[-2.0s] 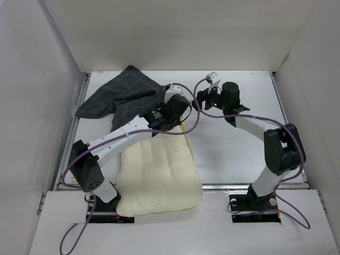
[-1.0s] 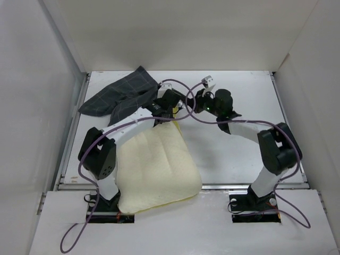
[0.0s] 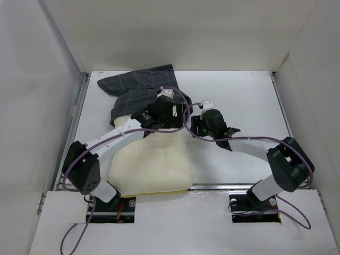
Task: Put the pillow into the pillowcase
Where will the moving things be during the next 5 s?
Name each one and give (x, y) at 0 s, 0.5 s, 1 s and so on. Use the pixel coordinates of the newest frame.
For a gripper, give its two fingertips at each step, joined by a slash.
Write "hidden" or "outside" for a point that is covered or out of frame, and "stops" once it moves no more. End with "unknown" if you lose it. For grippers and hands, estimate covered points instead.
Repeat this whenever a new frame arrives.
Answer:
cream pillow with yellow edge: (152, 149) (152, 148) (153, 146) (154, 145) (153, 112) (157, 104) (157, 104) (159, 104) (168, 105) (189, 124) (211, 135)
dark grey checked pillowcase: (144, 91) (144, 91) (143, 89) (142, 89) (195, 91) (213, 95) (213, 95) (213, 94) (214, 94) (182, 85) (205, 89)
robot's left gripper: (161, 121)/(180, 122) (163, 121)/(181, 121) (169, 120)/(169, 120) (169, 118)/(170, 118) (179, 109)/(180, 109) (172, 114)/(189, 111) (156, 105)/(175, 103) (175, 119)/(175, 119) (181, 104)/(181, 105) (188, 99)/(189, 99) (189, 97)/(204, 102)
robot's right gripper: (191, 129)/(201, 126) (190, 97)/(198, 95) (186, 106)/(194, 103) (186, 99)/(186, 99) (189, 127)/(189, 127) (191, 135)/(200, 132) (196, 107)/(205, 105) (198, 110)/(198, 110) (180, 89)/(180, 89) (166, 87)/(166, 87) (185, 96)/(200, 93)

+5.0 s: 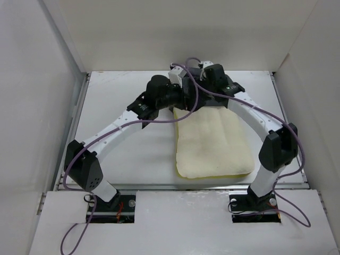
cream pillow with yellow edge: (211, 135) (214, 137) (216, 135) (219, 130) (222, 125) (221, 124) (218, 121) (203, 116) (194, 116) stops
dark grey checked pillowcase: (206, 89) (209, 89) (210, 89) (209, 85) (206, 80) (203, 80) (199, 79) (169, 87) (149, 98) (145, 102) (145, 102)
robot's left gripper: (189, 96)/(204, 102) (154, 110)/(171, 109) (144, 118)/(161, 116) (158, 118)/(173, 120) (178, 94)/(190, 100) (182, 94)/(194, 101) (187, 97)/(188, 97) (181, 119)/(181, 119) (170, 145)/(176, 148) (155, 106)/(174, 110) (155, 100)/(167, 103)
robot's right gripper: (188, 98)/(204, 95) (188, 114)/(206, 110) (190, 130)/(190, 130) (202, 108)/(203, 108) (206, 109)/(206, 108) (205, 107)/(205, 107) (202, 104)/(202, 104) (185, 103)/(185, 103) (166, 123)/(176, 121) (187, 99)/(201, 97) (185, 110)/(198, 104)

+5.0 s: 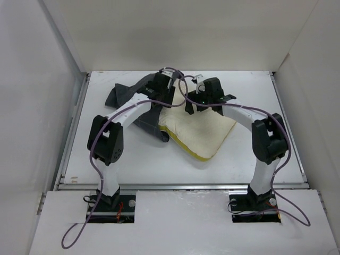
cream pillow with yellow edge: (193, 117) (185, 115) (197, 121) (203, 122) (200, 133) (193, 140) (192, 140) (190, 140) (190, 142) (191, 144) (192, 149)
dark grey checked pillowcase: (145, 102) (138, 105) (147, 107) (152, 122) (150, 123) (145, 127) (142, 127) (138, 127) (141, 128) (146, 128) (157, 122)
robot's left gripper: (155, 100)/(167, 103) (159, 101)/(159, 101) (193, 112)/(193, 113) (184, 141)/(193, 145) (172, 107)/(191, 113) (168, 90)/(186, 94) (168, 94)/(181, 98) (166, 96)/(177, 101) (163, 98)/(165, 99) (184, 93)/(184, 93) (202, 106)/(202, 106)
robot's right gripper: (185, 110)/(198, 104) (179, 107)/(179, 107) (192, 104)/(192, 104) (194, 113)/(194, 113) (186, 124)/(193, 124) (197, 109)/(211, 107) (197, 107)/(209, 104) (189, 116)/(195, 114) (194, 114)/(194, 114) (194, 111)/(194, 111) (201, 113)/(201, 113)

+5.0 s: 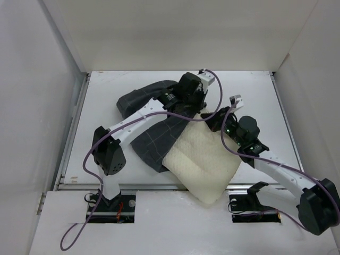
cream pillow with yellow edge: (192, 149) (197, 151) (201, 152) (201, 152) (198, 152) (198, 147) (197, 134) (197, 119) (183, 126) (178, 129) (178, 128)
dark grey checked pillowcase: (157, 122) (168, 118) (179, 114) (178, 115) (174, 117) (169, 117) (160, 113) (159, 107) (156, 102) stops
robot's left gripper: (203, 107)/(204, 107) (214, 132)/(215, 133) (212, 148)/(212, 149) (200, 128)/(202, 129) (170, 127)/(188, 133) (163, 155)/(170, 156) (177, 145)/(177, 146) (185, 147)/(185, 148) (182, 125)/(197, 132) (138, 151)/(156, 147) (136, 149)/(145, 145)
robot's right gripper: (201, 113)/(201, 113) (216, 115)/(216, 115) (224, 120)/(228, 123) (214, 119)/(230, 125) (207, 139)/(223, 139) (198, 147)/(210, 144) (201, 127)/(201, 127) (207, 102)/(207, 102) (187, 115)/(201, 119) (172, 137)/(186, 127) (163, 151)/(174, 140)

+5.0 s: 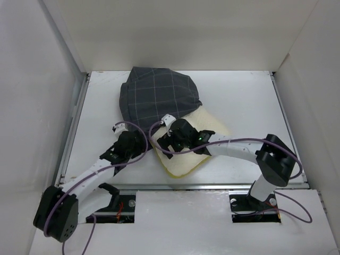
cream pillow with yellow edge: (178, 129) (176, 117) (163, 102) (150, 106) (141, 113) (140, 115) (142, 118) (142, 119) (138, 119) (136, 117) (134, 116)
dark grey checked pillowcase: (155, 100) (151, 94) (128, 96) (118, 99) (111, 100) (110, 100) (112, 101) (114, 102) (116, 101) (116, 98) (116, 97)
robot's left gripper: (135, 150)/(147, 144) (150, 133)/(151, 133) (157, 126)/(158, 127) (153, 128)/(154, 129) (143, 130)/(160, 129) (148, 122)/(167, 122) (162, 115)/(179, 122) (163, 123)/(180, 129) (163, 120)/(165, 120) (151, 107)/(153, 107) (148, 107)/(150, 108)
robot's right gripper: (163, 151)/(175, 140) (168, 132)/(168, 132) (161, 91)/(161, 91) (153, 90)/(155, 90) (163, 107)/(181, 107) (180, 104)/(194, 107) (179, 108)/(179, 108) (182, 110)/(182, 110) (186, 105)/(194, 105) (187, 104)/(198, 101) (158, 103)/(168, 102)

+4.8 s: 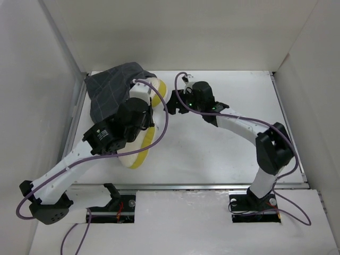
cream pillow with yellow edge: (134, 116) (133, 116) (136, 116) (147, 114) (160, 110) (166, 109) (168, 108) (196, 98) (212, 116) (197, 117) (197, 124)
dark grey checked pillowcase: (115, 97) (117, 97) (120, 96) (156, 96) (195, 96) (203, 94) (205, 91) (228, 91) (245, 129) (241, 120) (224, 111)
robot's left gripper: (150, 110)/(152, 110) (147, 108)/(149, 108) (146, 108)/(148, 108) (151, 106)/(153, 106) (154, 102)/(156, 103) (164, 105)/(166, 105) (166, 105)/(168, 106) (178, 95)/(180, 95) (193, 102)/(195, 103) (171, 106)/(173, 106) (150, 121)/(170, 120)
robot's right gripper: (163, 108)/(174, 106) (146, 97)/(154, 97) (151, 102)/(151, 102) (171, 115)/(171, 115) (211, 126)/(211, 126) (205, 121)/(214, 119) (208, 101)/(208, 101) (198, 93)/(198, 93) (197, 110)/(197, 110) (189, 83)/(189, 83) (171, 96)/(182, 90)

